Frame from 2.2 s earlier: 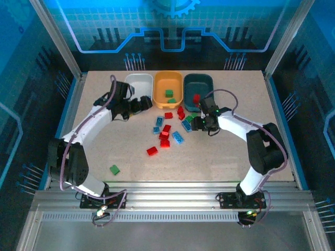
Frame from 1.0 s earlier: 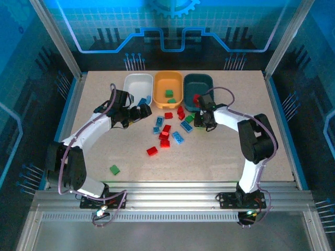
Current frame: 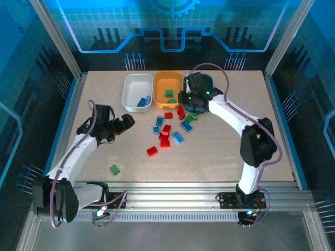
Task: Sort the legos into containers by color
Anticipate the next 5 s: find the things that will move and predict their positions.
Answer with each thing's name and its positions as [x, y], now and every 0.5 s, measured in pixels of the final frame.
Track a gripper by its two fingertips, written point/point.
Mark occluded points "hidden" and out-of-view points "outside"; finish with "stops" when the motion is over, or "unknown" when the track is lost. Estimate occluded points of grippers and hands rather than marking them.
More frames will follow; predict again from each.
green lego brick: hidden [168, 97] [163, 100] [160, 100] stops
green lego brick: [115, 169] [115, 169] [115, 169] [115, 169] [115, 170] [123, 155] [145, 118] [160, 97] [171, 97] [175, 100] [175, 100]
robot's left gripper: [117, 132]/[132, 122] [110, 144]/[125, 132] [107, 161]/[120, 146] [110, 174]/[121, 161] [113, 174]/[121, 165] [114, 172]/[118, 168] [138, 124]/[143, 121] [165, 88]/[169, 87] [167, 92]/[174, 89] [158, 86]/[175, 82] [112, 146]/[125, 133]
robot's right gripper: [181, 99]/[186, 98] [168, 94]/[175, 92] [170, 96]/[180, 95] [177, 112]/[188, 111] [183, 117]/[193, 116] [185, 115]/[196, 115] [193, 117]/[203, 118] [197, 124]/[207, 125] [198, 124]/[209, 125] [188, 127]/[200, 126] [148, 149]/[160, 141]

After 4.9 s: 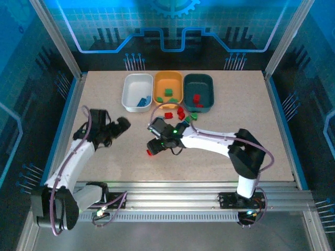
red lego brick: [152, 151] [152, 151] hidden hidden hidden hidden [197, 93] stops
long blue lego brick: hidden hidden [178, 138] [178, 138] [178, 138] [178, 138] [178, 138] hidden [175, 127] [159, 112] [141, 99]
robot's left gripper: [114, 136]/[128, 125] [112, 148]/[125, 135] [113, 147]/[126, 134] [125, 145]/[136, 132] [144, 147]/[158, 138] [143, 140]/[157, 131] [116, 141]/[128, 128] [122, 150]/[133, 136] [124, 150]/[135, 136] [130, 148]/[139, 134] [130, 149]/[138, 135]
robot's right gripper: [153, 147]/[165, 140] [145, 155]/[158, 147] [150, 153]/[157, 149] [175, 106]/[183, 104] [194, 95]/[202, 96] [193, 94]/[205, 95] [178, 126]/[188, 123] [176, 143]/[184, 139] [178, 139]/[183, 137] [158, 112]/[163, 110] [142, 102]/[147, 100]

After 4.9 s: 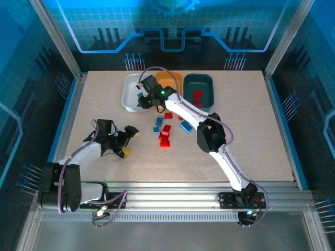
long blue lego brick: [142, 98] [132, 103] [129, 101] stops
red lego brick: [165, 144] [165, 144] [165, 144] [165, 144] hidden hidden hidden hidden [205, 102] stops
robot's left gripper: [130, 149]/[138, 134] [130, 147]/[138, 133] [134, 142]/[145, 130] [133, 145]/[145, 133] [133, 147]/[144, 135] [133, 146]/[144, 135] [143, 149]/[155, 138] [149, 145]/[161, 134] [150, 143]/[162, 132] [143, 131]/[157, 124] [152, 121]/[165, 120]
robot's right gripper: [142, 102]/[147, 100] [141, 103]/[149, 98] [159, 110]/[173, 106] [159, 144]/[174, 140] [161, 145]/[172, 143] [168, 146]/[176, 144] [184, 118]/[192, 117] [197, 92]/[204, 93] [194, 93]/[206, 93] [192, 103]/[205, 103] [198, 127]/[210, 126]

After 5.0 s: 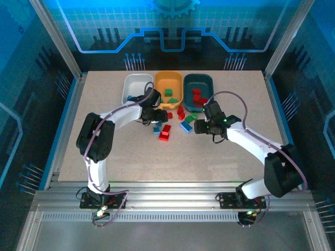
long blue lego brick: [160, 121] [160, 121] [148, 105] [140, 95] hidden hidden [140, 94] stops
long blue lego brick: [186, 127] [186, 127] [186, 127] [186, 127] [186, 127] [185, 127] hidden hidden hidden [146, 99] [146, 99]
robot's left gripper: [152, 121]/[164, 120] [156, 121]/[162, 121] [153, 107]/[157, 108] [137, 99]/[141, 98] [134, 94]/[146, 92] [123, 107]/[137, 101] [114, 144]/[128, 133] [116, 152]/[128, 140] [121, 150]/[132, 138] [140, 144]/[153, 134] [145, 141]/[158, 131]
robot's right gripper: [198, 127]/[210, 127] [199, 128]/[211, 127] [192, 130]/[205, 128] [186, 128]/[199, 125] [184, 128]/[195, 125] [180, 132]/[185, 130] [163, 115]/[168, 113] [141, 103]/[145, 101] [145, 103]/[154, 100] [187, 116]/[198, 115] [188, 118]/[198, 118]

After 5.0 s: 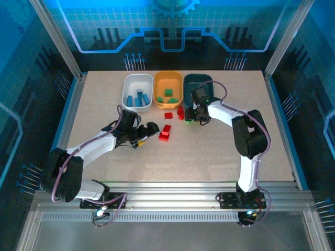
long red lego brick: [166, 130] [166, 130] [166, 130] [166, 130] [166, 130] [166, 130] [169, 130] [175, 133] stops
robot's left gripper: [145, 141]/[158, 131] [145, 141]/[158, 132] [145, 141]/[157, 131] [144, 140]/[157, 131] [140, 140]/[153, 130] [144, 137]/[157, 130] [150, 130]/[162, 128] [152, 132]/[158, 130] [150, 117]/[155, 116] [127, 89]/[131, 87] [127, 93]/[134, 89]
robot's right gripper: [188, 118]/[198, 118] [191, 116]/[196, 116] [193, 120]/[197, 120] [194, 121]/[198, 120] [171, 97]/[176, 96] [176, 101]/[187, 99] [192, 128]/[202, 127] [190, 127]/[201, 126] [187, 128]/[198, 126] stops

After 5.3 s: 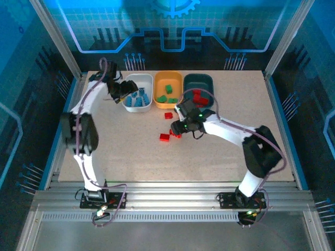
long red lego brick: [175, 133] hidden hidden [204, 99] hidden [207, 100] stops
red lego brick: [164, 138] [164, 138] [164, 138] [164, 138] [164, 138] [167, 136] [174, 129] [182, 116] [190, 102] hidden [193, 97]
robot's left gripper: [125, 98]/[136, 91] [123, 135]/[134, 123] [136, 135]/[147, 125] [148, 140]/[160, 133] [135, 135]/[148, 126] [121, 140]/[132, 127] [121, 141]/[132, 128] [151, 135]/[164, 127] [159, 134]/[172, 126] [150, 131]/[163, 123] [126, 141]/[137, 130]
robot's right gripper: [175, 129]/[186, 125] [174, 137]/[180, 134] [183, 122]/[186, 121] [197, 98]/[205, 98] [167, 128]/[180, 123] [163, 144]/[173, 135] [170, 132]/[174, 129] [193, 100]/[198, 99] [198, 89]/[206, 90] [192, 108]/[202, 108] [185, 129]/[194, 127]

